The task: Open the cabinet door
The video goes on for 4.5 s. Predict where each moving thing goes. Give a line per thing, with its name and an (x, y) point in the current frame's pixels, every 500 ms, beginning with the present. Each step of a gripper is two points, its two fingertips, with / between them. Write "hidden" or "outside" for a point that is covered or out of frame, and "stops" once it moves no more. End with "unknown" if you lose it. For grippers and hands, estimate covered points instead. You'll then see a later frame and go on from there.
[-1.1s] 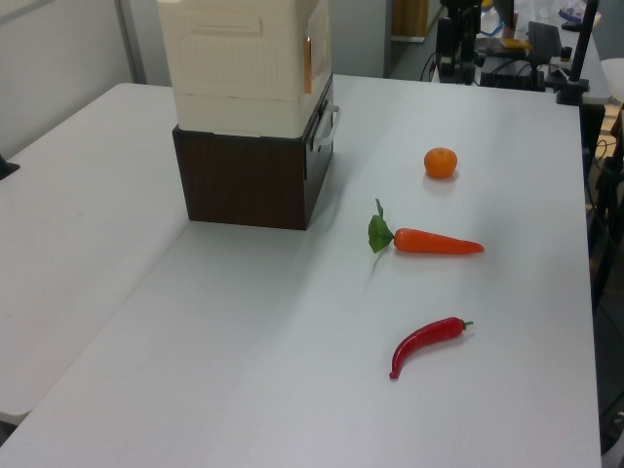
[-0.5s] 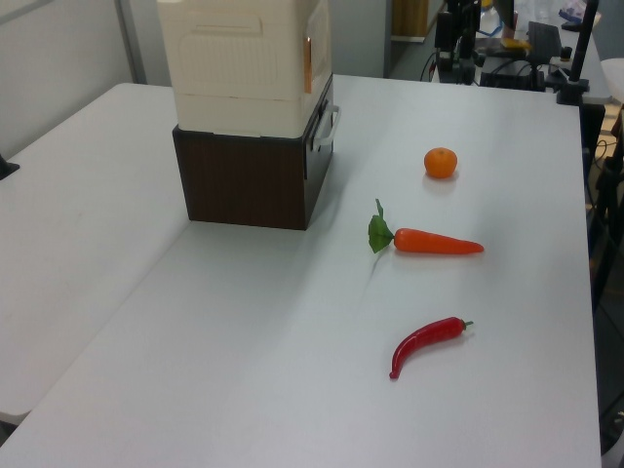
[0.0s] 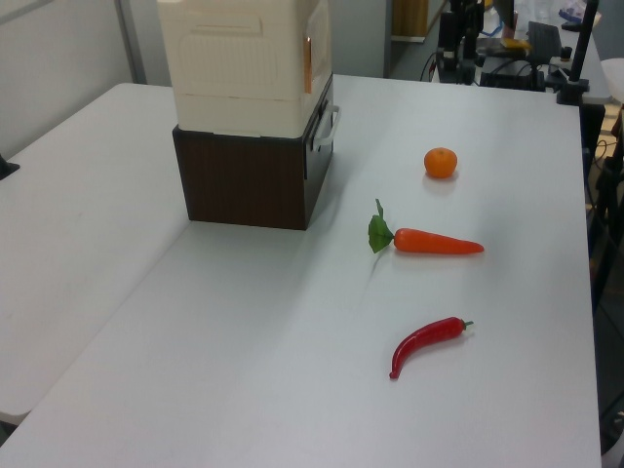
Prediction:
cream cabinet door with copper handle: (316, 50) (316, 50) (316, 50) (316, 50) (316, 50) (316, 50) (317, 50) (335, 50) (351, 48) (360, 45)
gripper: (469, 60)/(452, 71) (461, 62)/(446, 71) (397, 52)/(382, 62) (352, 52)/(339, 62) (327, 55)/(314, 63) (311, 65)/(307, 67) (312, 65)/(309, 67) (349, 65)/(347, 67) (429, 64)/(421, 74) (482, 43)/(472, 55)

